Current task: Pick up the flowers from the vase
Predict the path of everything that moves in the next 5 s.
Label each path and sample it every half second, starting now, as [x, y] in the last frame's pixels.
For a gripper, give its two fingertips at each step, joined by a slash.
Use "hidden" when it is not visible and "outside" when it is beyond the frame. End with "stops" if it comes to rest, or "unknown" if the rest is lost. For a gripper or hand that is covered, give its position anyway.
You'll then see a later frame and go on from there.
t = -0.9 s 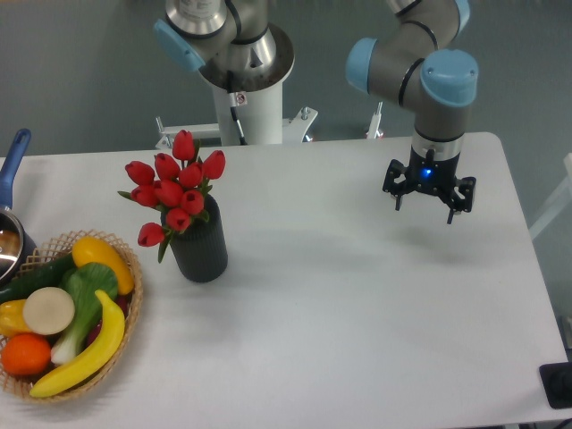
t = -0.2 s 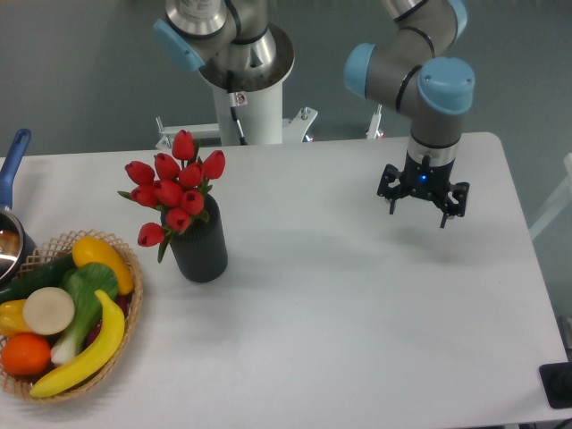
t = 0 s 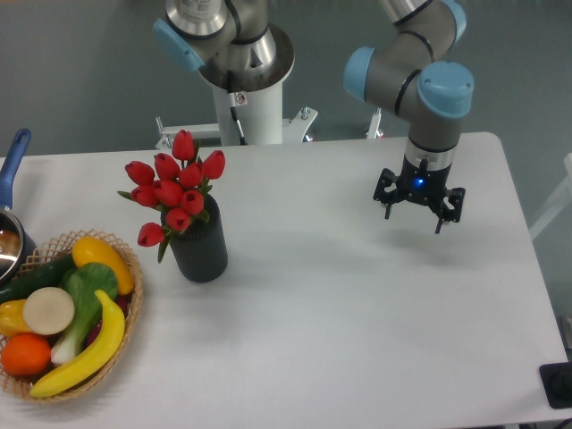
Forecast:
red tulip bouquet: [177, 195] [177, 195] [177, 195] [177, 195] [177, 195] [177, 195] [174, 196] [168, 198] [161, 201] [160, 196] [163, 184]
gripper: [431, 226]/[386, 213] [412, 241]/[367, 225] [358, 259]/[313, 235] [306, 250]/[263, 219] [258, 212]/[217, 180] [211, 205]/[175, 170] [197, 209]/[164, 172] [195, 214]/[162, 176] [177, 204]/[171, 197] [176, 198]/[173, 195] [180, 187]/[176, 184]

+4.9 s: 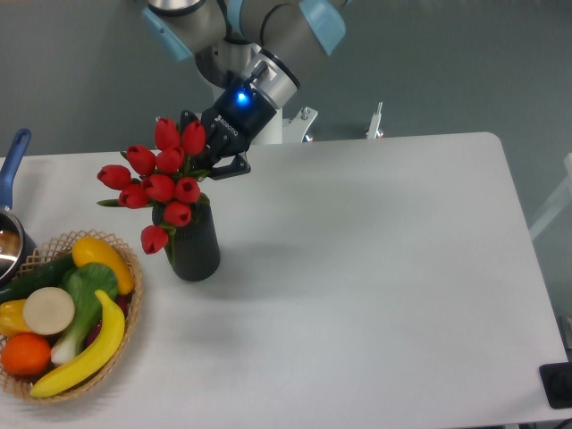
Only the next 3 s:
red tulip bouquet: [162, 186] [176, 167] [189, 149] [216, 145] [287, 193] [358, 241] [421, 288]
gripper: [179, 187]/[176, 184] [179, 167]/[175, 164] [197, 148]/[192, 144] [209, 141]/[205, 137] [267, 153]/[262, 151] [362, 208]/[362, 208] [424, 254]/[421, 254]

